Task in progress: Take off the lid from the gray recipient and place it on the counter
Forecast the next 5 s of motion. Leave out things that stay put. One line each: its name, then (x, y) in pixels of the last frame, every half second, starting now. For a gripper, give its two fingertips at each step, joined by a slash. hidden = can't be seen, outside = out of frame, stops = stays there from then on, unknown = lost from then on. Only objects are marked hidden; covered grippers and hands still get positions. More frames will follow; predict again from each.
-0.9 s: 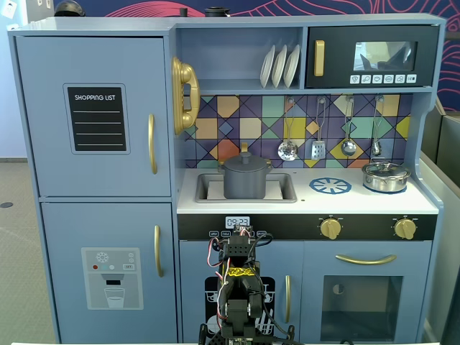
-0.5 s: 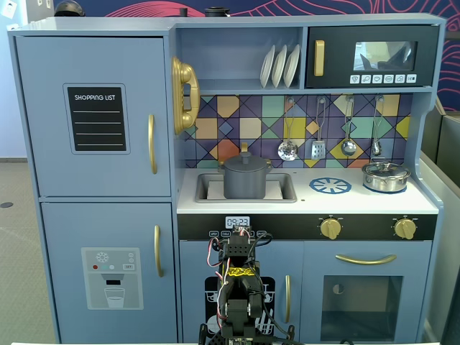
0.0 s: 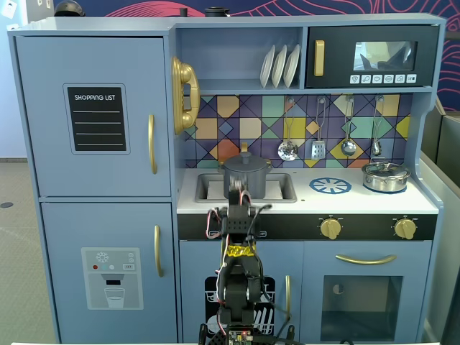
gray pot lid: (245, 162) (245, 162) (245, 162) (245, 162) (245, 162) (245, 162) (249, 156) (297, 160) (318, 180) (322, 192) (321, 194)
black robot gripper: (236, 204)/(241, 204) (234, 166)/(243, 166) (237, 163)/(248, 163) (239, 160)/(253, 160) (241, 158)/(256, 157) (241, 157)/(251, 157) (244, 151)/(253, 150) (293, 153)/(301, 155) (315, 173)/(322, 174) (319, 186)/(327, 186) (318, 188)/(333, 189)

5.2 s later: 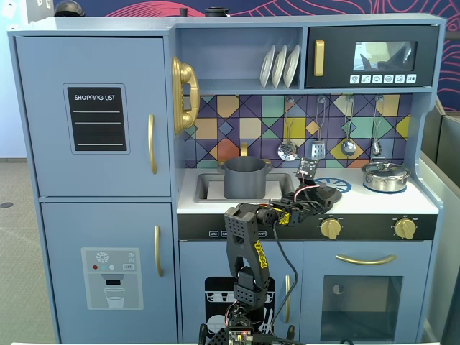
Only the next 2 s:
black robot gripper: (317, 188)/(336, 189) (304, 181)/(320, 181) (268, 197)/(277, 199) (239, 238)/(243, 238) (237, 250)/(241, 250)

